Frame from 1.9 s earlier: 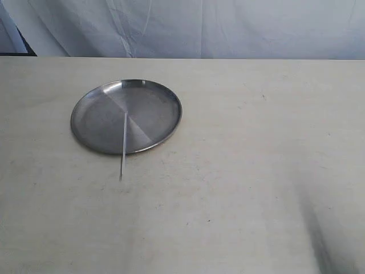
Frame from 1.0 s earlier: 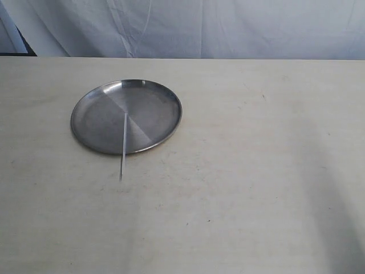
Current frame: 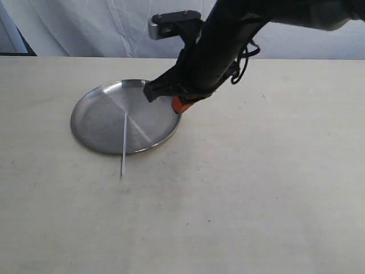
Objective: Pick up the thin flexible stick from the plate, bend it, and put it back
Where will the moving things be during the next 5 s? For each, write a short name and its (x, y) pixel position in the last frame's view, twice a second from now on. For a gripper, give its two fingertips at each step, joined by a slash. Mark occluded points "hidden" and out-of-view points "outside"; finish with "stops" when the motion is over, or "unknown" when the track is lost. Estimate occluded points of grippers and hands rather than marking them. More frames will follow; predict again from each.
thin flexible glow stick: (124, 143) (124, 143) (124, 143) (124, 143) (124, 143) (124, 143) (121, 138) (130, 110) (142, 121) (158, 122) (162, 121)
robot's left gripper: outside outside outside outside outside outside outside outside (26, 75)/(26, 75) (61, 80)/(61, 80) (116, 91)/(116, 90)
robot's right gripper: (176, 109)/(176, 108) (160, 125)/(160, 125) (150, 126)/(150, 126) (111, 165)/(136, 157) (109, 170)/(134, 166) (111, 166)/(135, 163) (120, 164)/(124, 163) (132, 118)/(134, 118) (157, 156)/(159, 155) (168, 156)/(170, 155) (172, 162)/(174, 161)

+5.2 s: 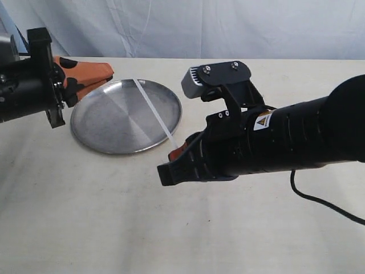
thin flexible glow stick: (160, 121) (144, 121) (128, 121) (118, 122) (116, 121) (117, 127) (118, 126) (117, 132) (121, 126) (123, 116) (122, 114)
robot's left gripper: (116, 72)/(116, 72) (120, 92)/(119, 74) (122, 104)/(123, 85) (120, 85)/(120, 84) (121, 85)/(121, 84) (122, 87)/(122, 85) (122, 106)/(123, 105) (125, 85)/(126, 85) (142, 95)/(143, 95) (141, 66)/(142, 66) (128, 106)/(129, 106)
robot's right gripper: (171, 160)/(174, 159) (166, 157)/(168, 157) (130, 160)/(132, 159) (122, 169)/(125, 168) (124, 160)/(127, 160) (127, 194)/(135, 191) (127, 153)/(128, 152) (130, 194)/(131, 193) (122, 166)/(124, 166) (132, 167)/(133, 166) (127, 135)/(129, 134)

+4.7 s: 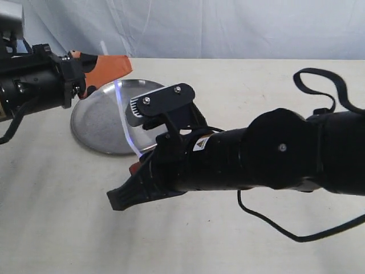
thin flexible glow stick: (122, 115) (122, 113) (117, 122) (115, 124) (125, 108) (134, 105) (139, 105) (131, 117) stops
robot's left gripper: (134, 73)/(135, 72) (136, 104)/(137, 104) (138, 71)/(138, 71) (129, 98)/(130, 98) (120, 73)/(121, 73) (84, 78)/(112, 84) (66, 54)/(83, 60) (30, 30)/(48, 37) (21, 27)/(40, 35) outside/(19, 24) outside/(19, 24)
robot's right gripper: (132, 169)/(133, 169) (130, 110)/(131, 109) (129, 171)/(130, 171) (140, 120)/(141, 120) (151, 156)/(152, 156) (134, 121)/(135, 120) (148, 125)/(149, 125) (144, 123)/(151, 121) (148, 98)/(152, 97) (199, 32)/(199, 32) (241, 76)/(241, 76)

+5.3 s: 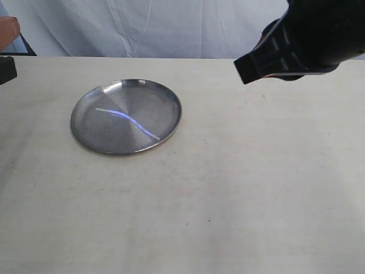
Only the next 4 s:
robot's left gripper: outside/(19, 24) outside/(19, 24) outside/(19, 24) outside/(19, 24) outside outside outside outside outside
robot's right gripper: (249, 67)/(249, 67) (341, 91)/(341, 91) outside outside stops

